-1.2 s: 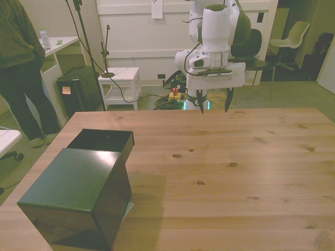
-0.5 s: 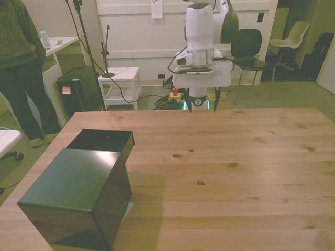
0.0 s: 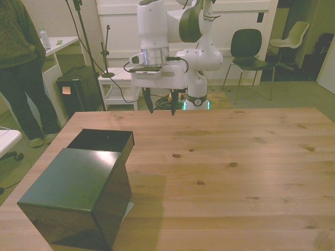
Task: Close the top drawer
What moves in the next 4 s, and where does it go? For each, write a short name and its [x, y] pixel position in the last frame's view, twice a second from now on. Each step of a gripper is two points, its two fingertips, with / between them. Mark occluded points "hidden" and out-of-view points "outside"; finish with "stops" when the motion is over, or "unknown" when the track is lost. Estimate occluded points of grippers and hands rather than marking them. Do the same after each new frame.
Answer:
dark green metal drawer: [98, 154] [98, 154] [98, 154] [98, 154] [98, 154] [96, 157] [92, 163] [86, 173] [81, 180]
gripper: [154, 111]/[174, 113] [128, 121]/[148, 124] [118, 128]/[139, 132] [118, 134]/[135, 137] [122, 136]/[129, 138] [121, 139]/[121, 139] [112, 141]/[112, 141] [106, 148]/[106, 148] [102, 155]/[102, 155]

